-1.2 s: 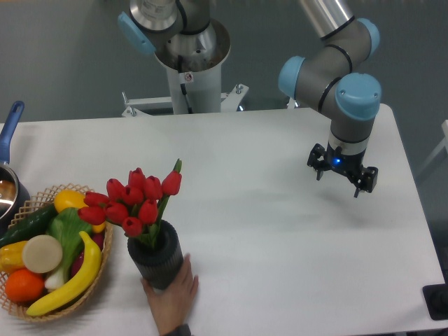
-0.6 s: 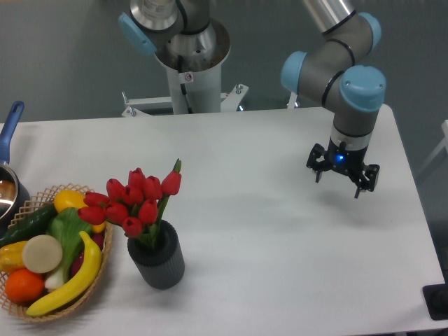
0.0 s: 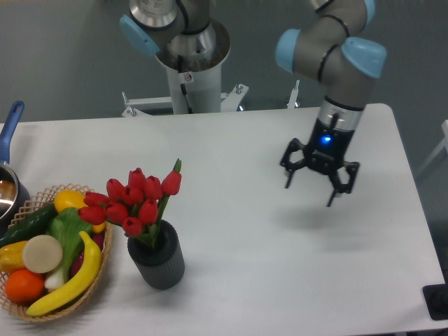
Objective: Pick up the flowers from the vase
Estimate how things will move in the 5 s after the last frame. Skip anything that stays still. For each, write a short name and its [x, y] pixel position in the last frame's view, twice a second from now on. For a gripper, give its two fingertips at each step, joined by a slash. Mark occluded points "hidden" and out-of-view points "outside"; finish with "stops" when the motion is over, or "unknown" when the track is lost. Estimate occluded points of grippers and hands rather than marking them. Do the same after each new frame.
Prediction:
red tulip bouquet: [134, 203] [134, 203] [134, 203] [134, 203] [133, 203] [133, 203] [128, 205] [131, 204] [138, 199] [142, 193] [146, 185]
gripper: [326, 203]/[287, 187] [263, 213]/[227, 189] [221, 215]/[187, 185] [182, 221]/[155, 188] [167, 228]/[143, 194] [160, 240]/[137, 204] [143, 235]/[130, 213] [141, 224]/[141, 224] [145, 215]/[145, 215] [154, 216]/[154, 216] [153, 205]/[153, 205]

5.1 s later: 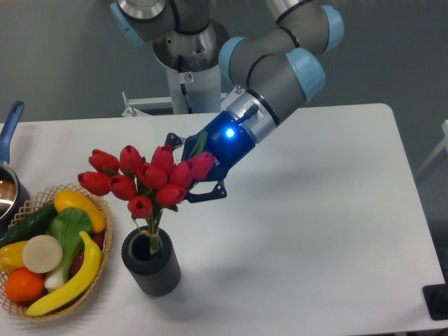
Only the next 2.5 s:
red tulip bouquet: [147, 183] [153, 173] [186, 166] [242, 174] [312, 189] [345, 187]
gripper: [153, 201]/[153, 201] [157, 192]/[157, 192] [173, 186]/[173, 186] [255, 193]/[255, 193] [325, 211]/[325, 211] [358, 187]/[358, 187]

